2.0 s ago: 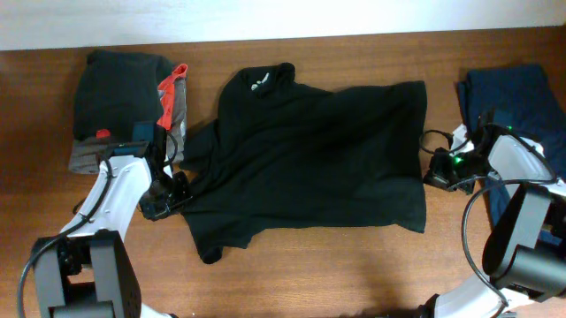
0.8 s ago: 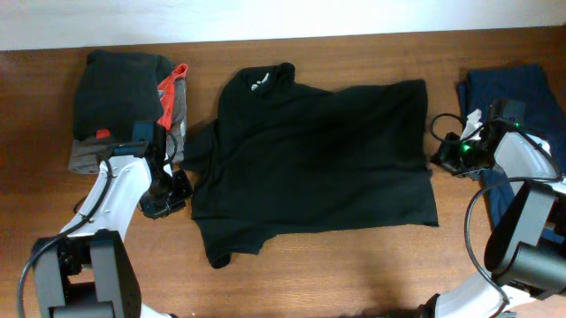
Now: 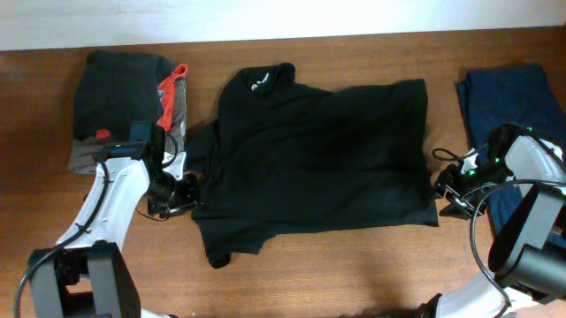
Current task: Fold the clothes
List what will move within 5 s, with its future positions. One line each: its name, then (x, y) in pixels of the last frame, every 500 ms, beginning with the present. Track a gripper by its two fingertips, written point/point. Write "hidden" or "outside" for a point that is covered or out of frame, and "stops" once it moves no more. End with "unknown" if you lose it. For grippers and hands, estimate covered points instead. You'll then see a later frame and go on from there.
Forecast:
robot's left gripper: (189, 212)/(206, 208) (207, 252)/(223, 245) (215, 281)/(235, 272) (224, 264)/(224, 264) (220, 244)/(220, 244) (217, 240)/(217, 240) (210, 241)/(210, 241) (197, 244)/(197, 244) (199, 219)/(199, 219) (211, 169)/(211, 169) (204, 158)/(224, 153)
robot's right gripper: (424, 201)/(439, 214) (420, 209)/(436, 223) (420, 208)/(436, 222) (420, 207)/(436, 221) (418, 214)/(432, 228) (443, 206)/(443, 207) (456, 204)/(457, 204) (465, 210)/(465, 211) (452, 179)/(452, 179) (440, 170)/(441, 170) (438, 157)/(447, 164)

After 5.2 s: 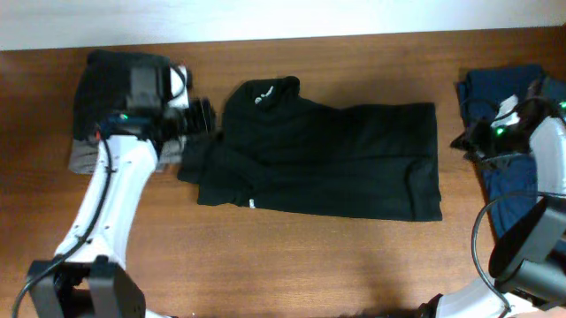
black t-shirt: (317, 158) (317, 158) (317, 158) (317, 158) (317, 158) (317, 158) (317, 159) (317, 164) (316, 169) (315, 175) (314, 175)
robot's left gripper: (190, 117)/(215, 113) (243, 91)/(259, 94) (258, 97)/(271, 104) (261, 69)/(261, 69) (253, 86)/(253, 86) (248, 94)/(248, 94) (243, 93)/(243, 93) (228, 97)/(228, 97) (231, 130)/(231, 130) (219, 160)/(219, 160) (211, 169)/(216, 170)
robot's right gripper: (452, 142)/(465, 153) (446, 127)/(460, 138) (448, 130)/(463, 140) (450, 129)/(464, 139) (451, 99)/(466, 106) (415, 107)/(430, 113) (421, 114)/(421, 114) (437, 116)/(438, 116) (434, 155)/(435, 155) (442, 170)/(442, 170) (442, 178)/(448, 180)

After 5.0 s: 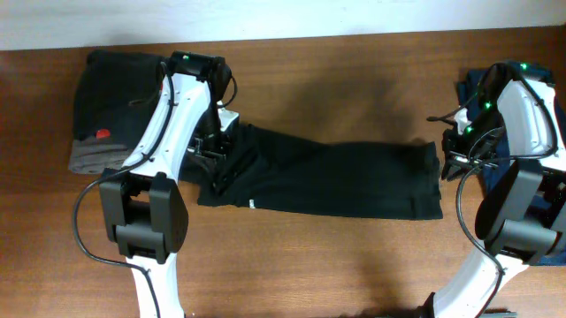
black t-shirt: (314, 175) (314, 175) (314, 175) (317, 174) (328, 170) (316, 171) stops
robot's left gripper: (211, 169)/(216, 170) (199, 139)/(222, 143) (178, 83)/(209, 85) (174, 89)/(205, 90) (172, 89)/(203, 90) (172, 89)/(203, 90) (172, 89)/(204, 90) (169, 87)/(207, 89) (168, 88)/(208, 90) (171, 99)/(212, 101) (223, 171)/(253, 166)
robot's right gripper: (442, 178)/(448, 180) (431, 162)/(458, 173) (417, 178)/(432, 184) (442, 171)/(442, 172) (411, 147)/(411, 147) (328, 163)/(339, 162) (370, 162)/(371, 162) (315, 203)/(315, 203) (355, 175)/(356, 175) (329, 173)/(330, 173) (370, 146)/(370, 146)

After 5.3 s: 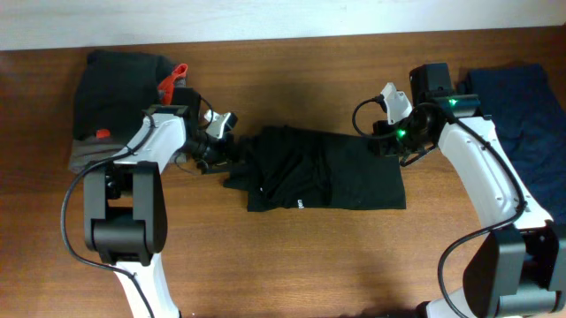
black t-shirt: (316, 171) (324, 172) (332, 173) (341, 174) (341, 175) (327, 173) (295, 167) (262, 162) stops
robot's left gripper: (234, 168)/(261, 160) (267, 173)/(285, 170) (272, 173)/(293, 167) (276, 176)/(297, 165) (298, 169)/(299, 168) (250, 169)/(251, 168) (231, 132)/(233, 132) (271, 149)/(294, 154) (244, 130)/(248, 130) (231, 162)/(232, 162) (236, 160)/(237, 160)
robot's right gripper: (370, 146)/(370, 146) (370, 148)/(370, 148) (366, 158)/(366, 158) (357, 185)/(357, 185) (357, 185)/(357, 185) (373, 182)/(373, 182) (391, 148)/(392, 148) (391, 152)/(392, 152) (361, 146)/(361, 146) (270, 162)/(270, 162) (301, 142)/(301, 142)

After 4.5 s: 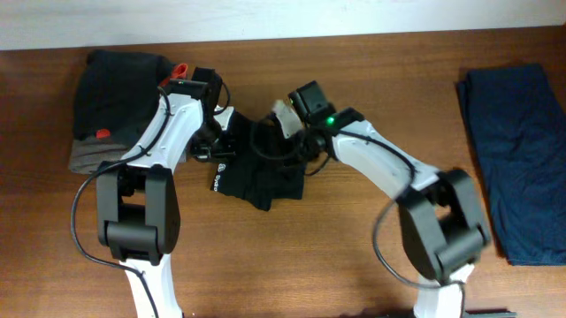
black t-shirt: (260, 162) (262, 162) (263, 162) (264, 163) (264, 163) (268, 165) (269, 171) (269, 172) (279, 176) (249, 134) (149, 77)
robot's left gripper: (231, 162)/(232, 162) (236, 160)/(237, 160) (209, 141)/(234, 132) (225, 153)/(225, 153) (246, 178)/(246, 178) (233, 145)/(233, 145) (183, 143)/(215, 134) (217, 179)/(246, 163) (270, 176)/(276, 173) (251, 155)/(256, 152) (116, 36)/(119, 29)
robot's right gripper: (270, 162)/(270, 162) (301, 142)/(301, 142) (281, 158)/(281, 158) (303, 142)/(303, 142) (280, 125)/(280, 125) (295, 179)/(295, 179) (302, 164)/(303, 164) (291, 172)/(291, 172) (293, 174)/(293, 174) (314, 152)/(314, 152) (358, 122)/(358, 122)

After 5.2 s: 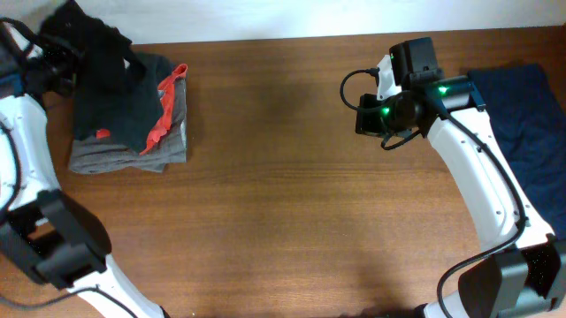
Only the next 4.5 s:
black t-shirt: (96, 50) (117, 87) (119, 93) stops
robot's left gripper: (92, 58)/(93, 49) (121, 115)/(123, 94) (77, 146)/(88, 106) (108, 98)/(166, 121) (135, 97)/(191, 131) (135, 97)/(191, 132) (135, 97)/(191, 131) (135, 97)/(191, 132) (135, 97)/(191, 132) (132, 93)/(189, 127)
robot's right gripper: (358, 123)/(358, 123) (359, 125)/(359, 125) (359, 126)/(359, 126) (380, 98)/(408, 95) (397, 138)/(452, 126) (438, 122)/(501, 118) (417, 190)/(466, 193) (402, 190)/(447, 191) stops

